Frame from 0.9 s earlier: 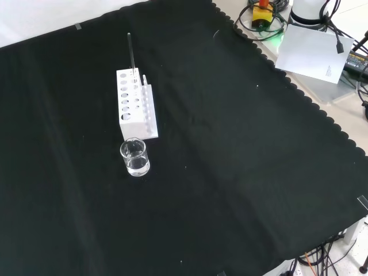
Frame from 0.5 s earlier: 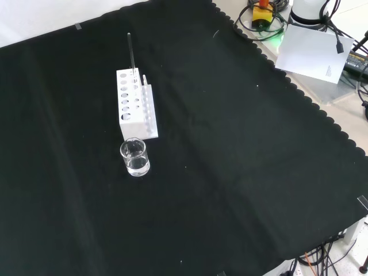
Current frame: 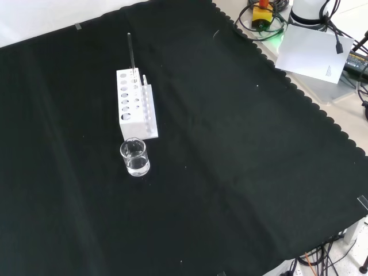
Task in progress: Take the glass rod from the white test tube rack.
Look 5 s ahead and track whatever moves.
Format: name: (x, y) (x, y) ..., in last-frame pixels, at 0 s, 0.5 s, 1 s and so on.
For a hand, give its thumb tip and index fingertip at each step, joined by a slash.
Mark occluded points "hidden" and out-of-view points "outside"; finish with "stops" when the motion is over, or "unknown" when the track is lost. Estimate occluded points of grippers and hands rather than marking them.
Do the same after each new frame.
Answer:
white five-fingered robot hand: outside outside outside outside outside (165, 5)/(128, 0) (159, 14)/(123, 10) (153, 22)/(117, 20) (148, 30)/(116, 31) (144, 38)/(116, 40) (140, 41)/(114, 44)

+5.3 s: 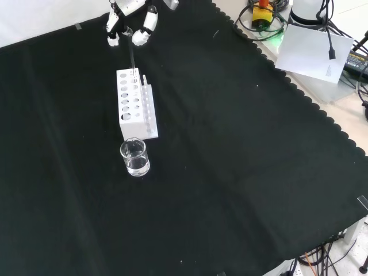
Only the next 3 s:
glass stirring rod: (133, 64) (133, 64) (133, 64) (133, 64) (129, 61) (128, 51) (127, 32)
white five-fingered robot hand: (137, 40)/(113, 43) (137, 41)/(114, 43) (135, 42)/(119, 45) (135, 44)/(124, 44) (131, 40)/(121, 40) (130, 28)/(120, 29) outside

